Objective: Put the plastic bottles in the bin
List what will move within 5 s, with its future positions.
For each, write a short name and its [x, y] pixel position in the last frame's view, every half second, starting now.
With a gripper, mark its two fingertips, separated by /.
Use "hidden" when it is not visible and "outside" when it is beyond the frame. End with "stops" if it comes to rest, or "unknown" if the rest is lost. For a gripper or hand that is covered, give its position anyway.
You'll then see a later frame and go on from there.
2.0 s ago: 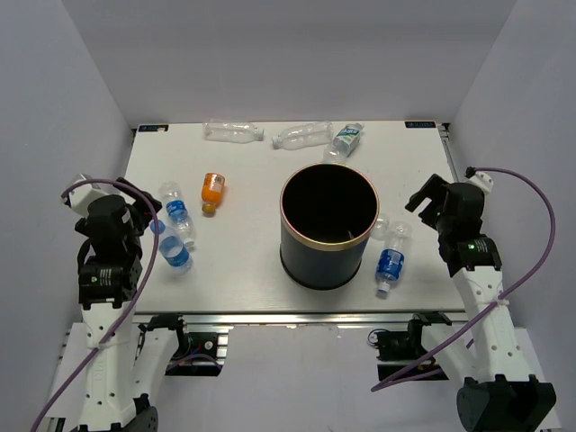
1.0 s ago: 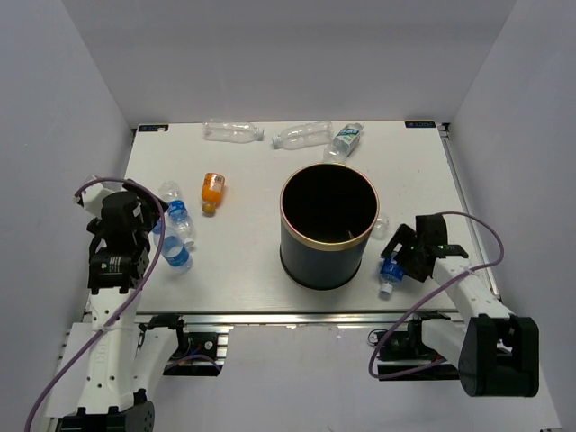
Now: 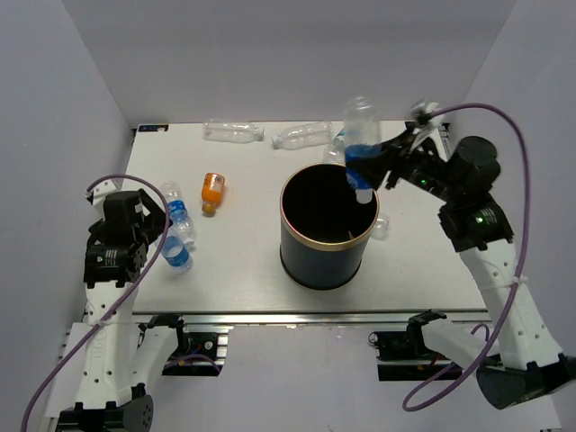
blue-label bottle with white cap: [362, 149] [326, 223] [342, 222] [331, 214] [329, 213] [340, 221] stops
large blue-label bottle with blue cap: [172, 247] [172, 246] [171, 242] [182, 215] [234, 137] [315, 178] [317, 204] stops
small blue-label bottle with blue cap: [368, 224] [368, 224] [368, 224] [368, 224] [368, 224] [368, 224] [368, 224] [368, 223] [371, 218] [419, 151] [358, 150]
robot's left gripper: [131, 239]/[159, 218] [139, 246]/[168, 227] [153, 236]/[167, 228] [151, 201]/[165, 193] [195, 128]/[204, 126] [291, 160]/[302, 161] [284, 162]/[314, 166] [263, 120]/[298, 121] [214, 139]/[250, 131] [148, 191]/[176, 172] [140, 218]/[164, 195]
robot's right gripper: [347, 160]/[358, 150] [322, 192]/[335, 167] [332, 188]/[350, 163] [358, 169]/[388, 161] [426, 138]/[456, 145] [404, 156]/[430, 152] [373, 203]/[387, 190] [360, 223]/[370, 207] [363, 224]/[369, 217] [412, 153]/[428, 148] [346, 167]/[356, 150]

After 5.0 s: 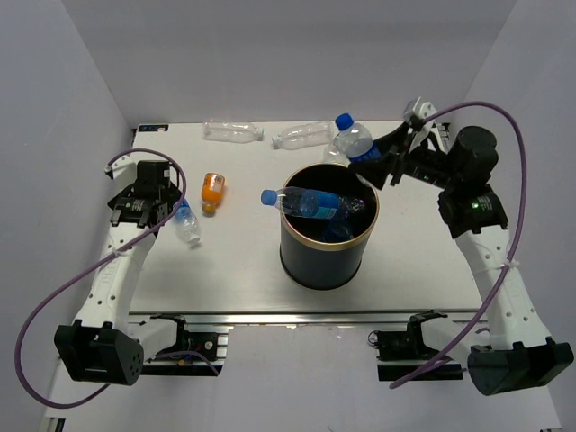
large blue-label bottle with blue cap: [314, 203] [316, 208] [331, 230] [326, 232] stops
small blue-label bottle with blue cap: [359, 149] [333, 179] [322, 223] [319, 215] stops
slim blue-label bottle with white cap: [182, 213] [182, 213] [182, 213] [184, 215] [184, 215] [171, 179] [250, 135] [320, 192] [320, 227] stops
robot's left gripper: [140, 218]/[165, 196] [142, 219]/[166, 196] [141, 219]/[166, 197] [156, 219]/[180, 201] [168, 212]/[186, 200] [154, 200]/[168, 190] [260, 95]/[281, 90] [321, 160]/[349, 168] [289, 136]/[325, 140] [188, 143]/[218, 137] [195, 183]/[222, 183]
robot's right gripper: [349, 163]/[359, 146] [327, 187]/[339, 167] [330, 187]/[346, 163] [363, 132]/[391, 121] [387, 142]/[416, 138] [397, 144]/[426, 143] [408, 147]/[438, 149] [411, 147]/[440, 151] [410, 148]/[438, 151] [405, 152]/[432, 155] [403, 156]/[430, 158]

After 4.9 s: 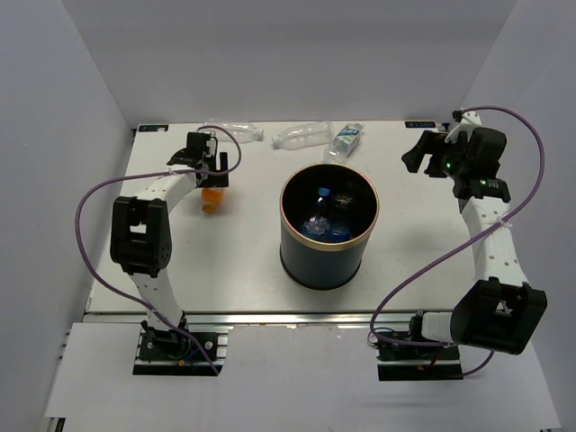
small blue-label bottle with blue cap: [319, 215] [319, 215] [319, 215] [319, 215] [323, 217] [331, 219] stops
small orange bottle: [212, 193] [212, 193] [212, 149] [324, 144] [325, 194] [303, 218] stops
bottle with green and blue label: [343, 145] [343, 145] [343, 145] [343, 145] [343, 145] [343, 145] [342, 145] [341, 146] [348, 153] [388, 133] [369, 133]
robot's left gripper: [195, 183]/[222, 183] [203, 197]/[222, 197] [209, 149]/[231, 148] [322, 144]/[345, 158] [321, 179]/[349, 198] [312, 163]/[344, 181] [286, 159]/[321, 173] [279, 162]/[314, 174] [265, 158]/[302, 167] [259, 161]/[297, 167] [208, 132]/[238, 122]
robot's right gripper: [404, 156]/[430, 158] [403, 154]/[429, 156] [411, 155]/[438, 158] [412, 161]/[437, 166] [408, 125]/[429, 133] [365, 117]/[382, 126] [340, 125]/[358, 135] [339, 127]/[355, 137] [343, 133]/[357, 143] [384, 124]/[399, 134] [361, 92]/[381, 78]

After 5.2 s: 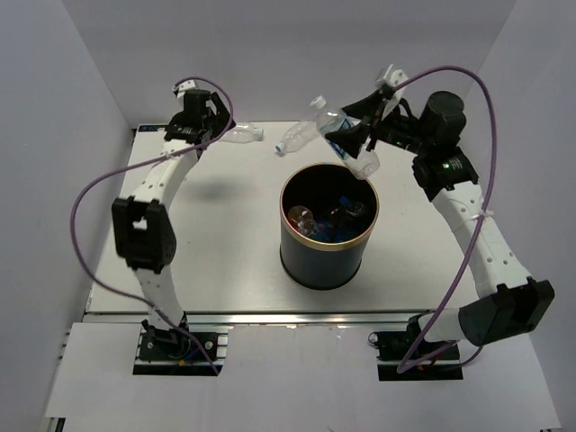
bottle with green and blue label: [346, 139] [328, 185] [327, 197] [327, 201] [327, 201] [327, 200] [327, 200] stops
clear unlabelled bottle: [301, 134] [301, 134] [301, 134] [301, 134] [303, 134] [298, 113] [292, 83] [320, 137] [350, 221] [343, 211] [339, 206]
robot's left gripper: [206, 135]/[230, 122] [225, 144]/[243, 129] [250, 129]/[269, 123] [278, 144]/[294, 147] [286, 147]/[290, 148] [282, 147]/[287, 148] [262, 89]/[269, 91] [298, 139]/[303, 143] [335, 195]/[335, 195] [322, 170]/[323, 170] [242, 132]/[272, 125]
robot's right gripper: [325, 133]/[338, 111] [314, 178]/[321, 150] [319, 178]/[325, 144] [322, 172]/[332, 140] [327, 171]/[341, 140] [330, 172]/[345, 141] [332, 160]/[352, 135] [379, 137]/[414, 133] [422, 141]/[460, 149] [387, 153]/[422, 149] [370, 185]/[400, 172]

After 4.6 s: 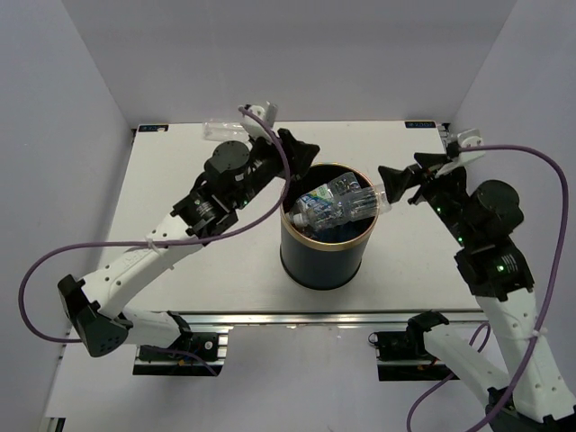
clear unlabelled bottle: [233, 132] [233, 132] [233, 132] [235, 128] [236, 125] [234, 128] [234, 125] [281, 81] [311, 133] [324, 167] [318, 182]
robot's left gripper: [303, 143]/[317, 146] [228, 135]/[256, 125] [226, 145]/[248, 132] [216, 145]/[230, 127] [215, 135]/[225, 116] [215, 124]/[218, 112] [214, 117]/[219, 108] [282, 46]/[297, 48] [319, 116]/[334, 124] [326, 131]/[340, 141] [322, 150]/[334, 162]
robot's right gripper: [380, 165]/[413, 153] [358, 195]/[385, 182] [369, 170]/[400, 160] [421, 134]/[458, 141] [431, 135]/[467, 143] [433, 135]/[469, 143] [430, 133]/[467, 140] [416, 145]/[452, 147] [416, 155]/[451, 159] [414, 158]/[449, 162] [416, 160]/[452, 163]

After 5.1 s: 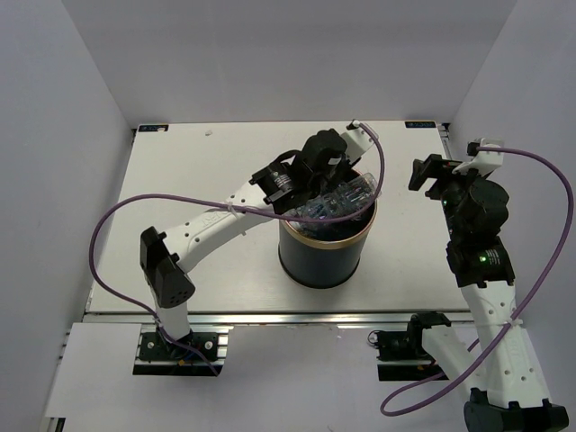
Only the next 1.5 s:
robot's left gripper: [323, 152]/[335, 164] [325, 131]/[352, 157] [214, 80]/[252, 82] [151, 200]/[175, 182]
robot's right gripper: [416, 160]/[452, 163] [416, 160]/[451, 164] [420, 158]/[454, 166] [448, 169]/[478, 185]

